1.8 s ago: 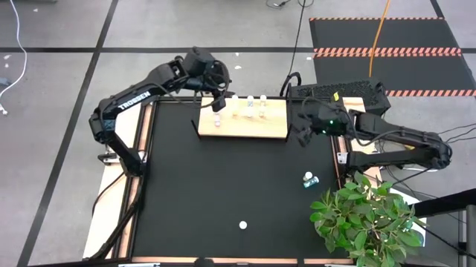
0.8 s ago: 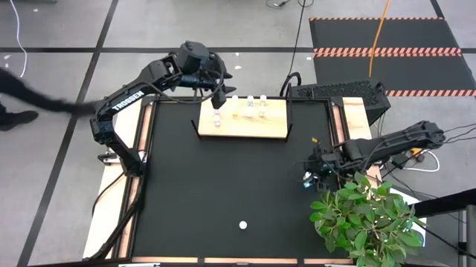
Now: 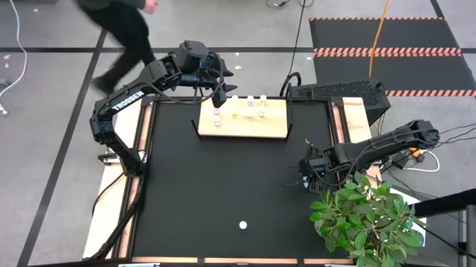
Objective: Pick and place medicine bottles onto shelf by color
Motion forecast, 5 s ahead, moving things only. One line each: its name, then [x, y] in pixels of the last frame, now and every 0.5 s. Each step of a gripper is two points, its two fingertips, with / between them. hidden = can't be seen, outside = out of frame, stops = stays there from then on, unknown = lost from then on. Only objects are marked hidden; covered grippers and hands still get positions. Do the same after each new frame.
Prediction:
yellow-label medicine bottle: hidden [296, 171] hidden hidden hidden hidden hidden hidden hidden [235, 121] [235, 121]
robot's left gripper: [233, 75]/[237, 87] [226, 73]/[230, 85] [199, 54]/[206, 67] [193, 56]/[200, 67] [188, 55]/[195, 67] [185, 55]/[193, 66] [184, 59]/[191, 71] [184, 60]/[190, 71] [183, 61]/[190, 72] [194, 72]/[201, 82] [216, 82]/[221, 93]
robot's right gripper: [307, 180]/[308, 173] [304, 178]/[305, 173] [273, 156]/[274, 151] [236, 110]/[237, 105] [234, 121]/[234, 116] [235, 122]/[235, 117] [234, 122]/[235, 117] [234, 121]/[235, 114] [241, 118]/[243, 110] [280, 153]/[281, 145] [311, 179]/[318, 175]

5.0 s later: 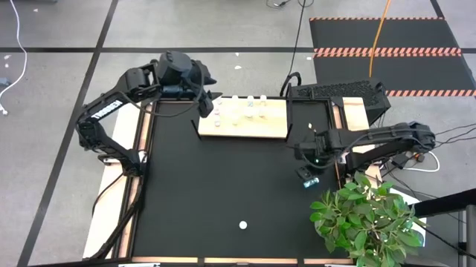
teal-label medicine bottle: [311, 182] [311, 182] [311, 180] [313, 178] [313, 176] [314, 178] hidden hidden hidden hidden [283, 162]
robot's left gripper: [216, 82]/[221, 93] [215, 73]/[221, 86] [211, 68]/[216, 80] [211, 67]/[216, 80] [211, 67]/[215, 81] [211, 64]/[215, 78] [215, 68]/[219, 82] [217, 72]/[222, 85] [217, 73]/[222, 85] [219, 76]/[224, 89] [229, 96]/[230, 111]
robot's right gripper: [311, 179]/[318, 175] [311, 185]/[320, 185] [305, 187]/[314, 190] [309, 182]/[317, 186] [306, 179]/[314, 182] [300, 182]/[306, 181] [309, 175]/[312, 169] [310, 179]/[312, 171] [310, 180]/[313, 174] [308, 178]/[310, 176] [276, 160]/[278, 161]

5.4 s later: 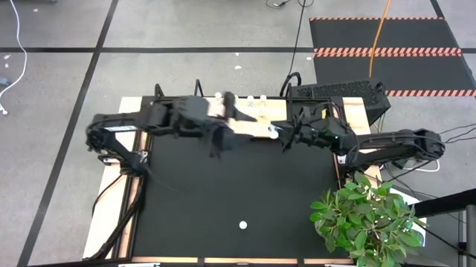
teal-label medicine bottle: [272, 131] [276, 136] [279, 138] [280, 137] [280, 136] [276, 122] [261, 108] [252, 98] [254, 96] [254, 94] [254, 92]
robot's left gripper: [255, 120]/[252, 135] [277, 134]/[271, 146] [285, 133]/[280, 145] [287, 128]/[283, 137] [286, 129]/[284, 134] [282, 114]/[281, 121] [262, 97]/[262, 105] [254, 92]/[255, 98] [258, 94]/[259, 100] [257, 89]/[259, 95] [257, 87]/[258, 93]
robot's right gripper: [271, 124]/[269, 128] [274, 124]/[271, 129] [275, 129]/[272, 133] [275, 128]/[272, 132] [275, 128]/[272, 132] [280, 122]/[272, 127] [280, 124]/[275, 114] [264, 94]/[267, 82] [251, 100]/[253, 88] [252, 93]/[255, 85] [253, 91]/[255, 85]

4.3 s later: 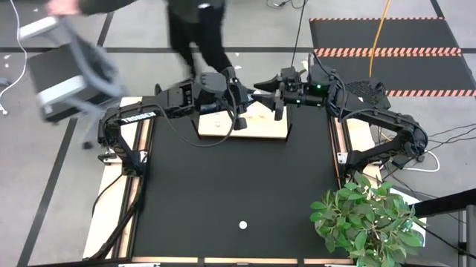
teal-label medicine bottle: [254, 95] [254, 93] [254, 91] [254, 90] [255, 106] hidden hidden hidden hidden [260, 128] [260, 128]
robot's left gripper: [257, 92]/[258, 98] [257, 87]/[258, 94] [256, 86]/[258, 93] [254, 81]/[260, 99] [214, 51]/[228, 72] [196, 55]/[209, 73] [194, 49]/[207, 67] [192, 46]/[206, 64] [192, 46]/[206, 64] [193, 49]/[206, 67] [195, 52]/[207, 70]
robot's right gripper: [252, 96]/[254, 87] [252, 93]/[255, 85] [253, 90]/[254, 86] [253, 89]/[255, 84] [249, 108]/[251, 102] [247, 124]/[248, 119] [249, 122]/[251, 118] [249, 121]/[251, 117] [249, 123]/[251, 117] [249, 123]/[252, 116] [260, 130]/[262, 121]

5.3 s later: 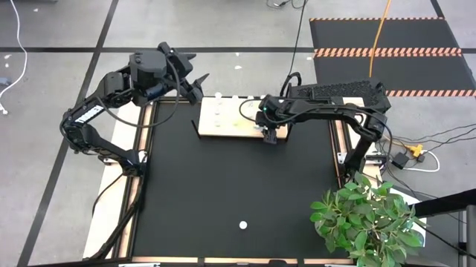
teal-label medicine bottle: [260, 128] [259, 128] [256, 134] [253, 140] [253, 142] [253, 143] [253, 143] [253, 142] [255, 136] [259, 119] [264, 102]
robot's left gripper: [196, 55]/[209, 73] [197, 56]/[209, 75] [217, 101]/[218, 121] [247, 128]/[243, 146] [249, 135]/[245, 146] [248, 136]/[245, 145] [247, 133]/[244, 141] [247, 132]/[244, 140] [246, 134]/[244, 138] [247, 130]/[245, 135] [249, 110]/[250, 116]
robot's right gripper: [261, 132]/[262, 124] [261, 130]/[262, 127] [255, 132]/[256, 130] [250, 140]/[251, 139] [250, 144]/[250, 143] [250, 144]/[250, 143] [250, 144]/[251, 143] [250, 144]/[250, 143] [250, 144]/[251, 143] [251, 135]/[251, 132] [268, 104]/[268, 93]

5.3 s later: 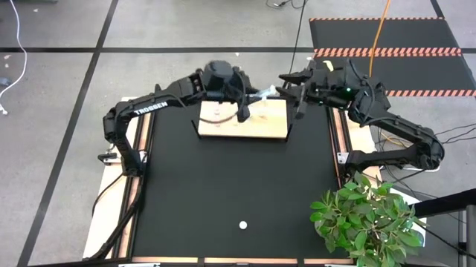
teal-label medicine bottle: [266, 92] [274, 90] [276, 93] [277, 97] [277, 97] [268, 97] [260, 108] [253, 122] [253, 115] [251, 105] [248, 109]
robot's left gripper: [260, 95]/[261, 100] [274, 89]/[274, 95] [276, 98]/[275, 104] [276, 99]/[275, 105] [276, 100]/[275, 106] [260, 91]/[260, 107] [213, 65]/[220, 83] [211, 74]/[217, 91] [212, 73]/[217, 91] [229, 86]/[230, 101] [243, 109]/[240, 123]
robot's right gripper: [276, 88]/[279, 78] [289, 90]/[290, 75] [279, 94]/[279, 80] [277, 97]/[276, 87] [277, 98]/[275, 91] [269, 94]/[269, 88] [243, 117]/[244, 112] [242, 124]/[243, 119] [243, 117]/[245, 113] [249, 101]/[250, 96] [245, 107]/[246, 101]

